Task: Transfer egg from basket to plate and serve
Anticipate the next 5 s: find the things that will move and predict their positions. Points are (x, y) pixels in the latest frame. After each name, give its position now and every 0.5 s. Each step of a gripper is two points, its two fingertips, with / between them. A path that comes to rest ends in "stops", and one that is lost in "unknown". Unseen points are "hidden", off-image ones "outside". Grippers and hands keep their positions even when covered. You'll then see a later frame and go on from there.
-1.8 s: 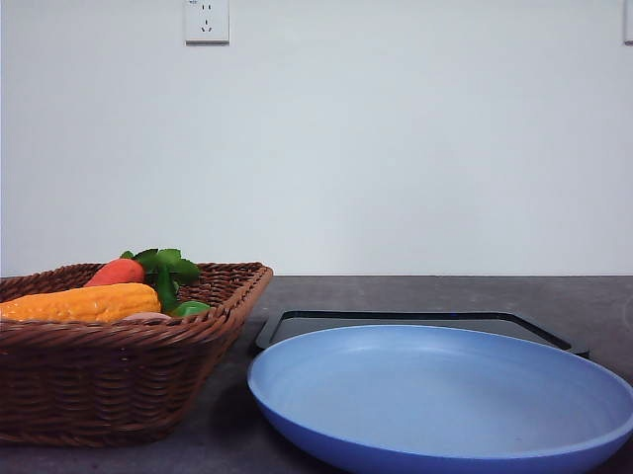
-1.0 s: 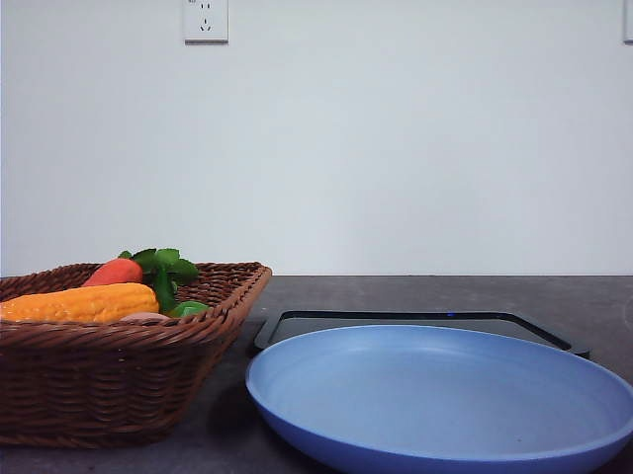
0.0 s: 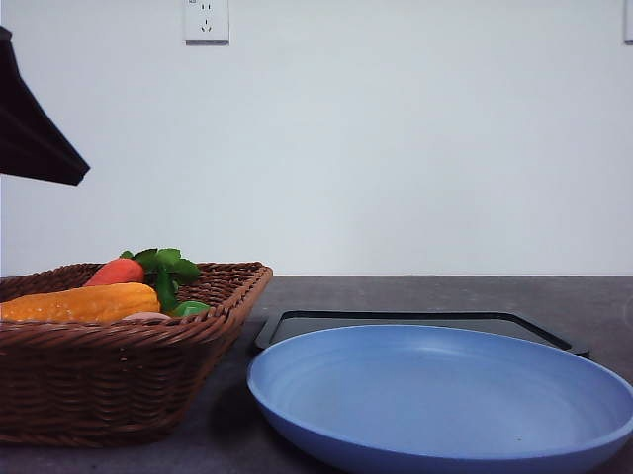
brown egg: (145, 343) (145, 343) (145, 343) (145, 343) (145, 343) (145, 343) (145, 343) (151, 295) (268, 178) (385, 207) (399, 275)
blue plate: (442, 400) (442, 400) (442, 400) (441, 398) (470, 350) (478, 326) (479, 323) (480, 327) (474, 317) (469, 310) (470, 315)
robot's left gripper: (84, 175)/(90, 167) (84, 189)/(104, 158) (84, 189)/(104, 158) (84, 189)/(104, 158) (104, 227)/(137, 180) (134, 309)/(177, 283) (140, 367)/(180, 346) (142, 365)/(161, 356) (263, 167)/(279, 151) (405, 213)/(424, 203) (412, 291)/(438, 284)
robot's right gripper: outside (619, 304)/outside (546, 345)/(570, 360) (554, 384)/(554, 384) (585, 328)/(585, 328) (593, 287)/(593, 287) (595, 288)/(595, 288) (595, 289)/(595, 289) (595, 291)/(595, 291) (587, 287)/(587, 287) (591, 290)/(591, 290)

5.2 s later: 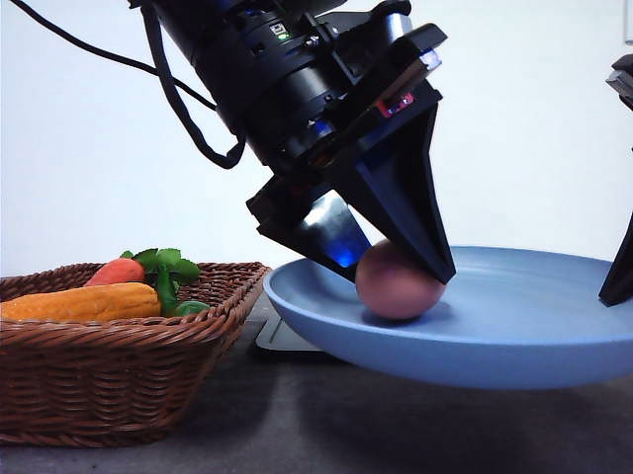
brown egg: (400, 278) (366, 271) (360, 258) (362, 291) (387, 292) (380, 293) (374, 298) (375, 303) (393, 311) stops
blue plate: (471, 316) (466, 317) (453, 286) (419, 312) (413, 317) stops
robot's left gripper: (404, 294)/(448, 281) (374, 235)/(415, 214) outside outside outside outside (183, 14)/(183, 14) (74, 119)/(74, 119) (3, 86)/(3, 86) (5, 54)/(5, 54) outside
robot's right gripper: (591, 290)/(591, 290) (591, 297)/(591, 297) (557, 282)/(557, 282) (497, 304)/(497, 304) (479, 307)/(499, 323) (505, 276)/(524, 291) (557, 187)/(558, 188) (543, 106)/(544, 106) (536, 166)/(536, 166) stops

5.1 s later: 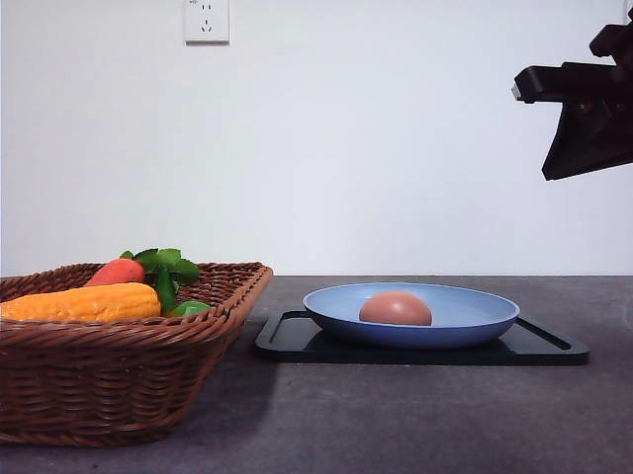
robot's right gripper: (536, 166)/(536, 166) (536, 167)/(536, 167) (536, 166)/(536, 166) (555, 119)/(555, 119) outside outside outside stops

